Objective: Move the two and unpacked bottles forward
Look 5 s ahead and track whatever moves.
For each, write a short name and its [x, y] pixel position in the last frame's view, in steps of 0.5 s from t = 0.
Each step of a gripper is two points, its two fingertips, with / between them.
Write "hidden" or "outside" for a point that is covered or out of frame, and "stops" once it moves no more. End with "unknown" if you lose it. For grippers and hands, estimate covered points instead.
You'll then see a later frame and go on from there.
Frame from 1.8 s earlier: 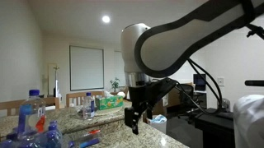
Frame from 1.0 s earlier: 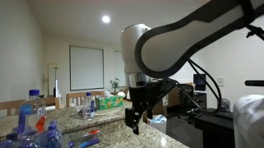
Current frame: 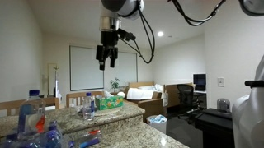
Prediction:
clear water bottle with blue cap and red flower label: [32, 116] [32, 116] [32, 116] [32, 116] [32, 116] [32, 116] [30, 116] [30, 116] [48, 110] [69, 102] [91, 104]
gripper: [112, 67]/[103, 70] [87, 61]/[74, 64] [80, 86]/[66, 92] [76, 88]/[61, 94] [59, 98]/[39, 103] [45, 93]/[23, 97] [37, 98]/[20, 101] [34, 97]/[25, 99] [40, 96]/[31, 97] [68, 86]/[62, 88] [91, 88]/[87, 89]

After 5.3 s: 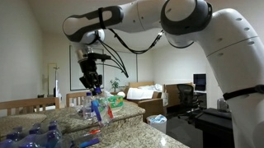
clear water bottle with blue cap and red flower label: [102, 108] [102, 118] [103, 129] [101, 131] [100, 136] [100, 140] [99, 143] stops
gripper: [100, 94]/[95, 95] [102, 102]/[97, 104] [105, 112]/[100, 114] [104, 114]/[99, 115] [103, 118]/[98, 120] [105, 122]/[98, 125] [107, 118]/[94, 124] [105, 101]/[91, 105] [104, 86]/[90, 89] [103, 88]/[89, 92] [97, 96]/[83, 98]

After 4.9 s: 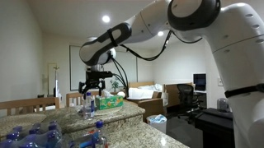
clear water bottle with blue cap and blue label: [89, 107] [89, 107] [89, 107] [83, 108] [87, 100] [96, 92] [104, 98] [105, 109] [100, 113] [100, 118] [108, 121]
gripper: [99, 96]/[85, 99] [92, 84]/[78, 84] [94, 85]/[81, 86] [88, 100]/[76, 102] [91, 91]/[83, 91] [98, 85]/[90, 86] [108, 91]/[99, 93] [107, 103]/[98, 105] [100, 106]/[90, 107] [104, 113]/[93, 115] [113, 112]/[103, 113]

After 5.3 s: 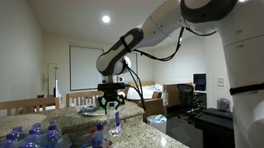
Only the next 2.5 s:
clear water bottle with blue cap and blue label: [113, 120] [114, 132] [109, 134] stops
gripper: [117, 112]/[107, 114] [120, 114]/[108, 116] [122, 111]/[107, 113] [120, 103]/[104, 104] [120, 81]/[102, 81] [125, 79]/[108, 79]

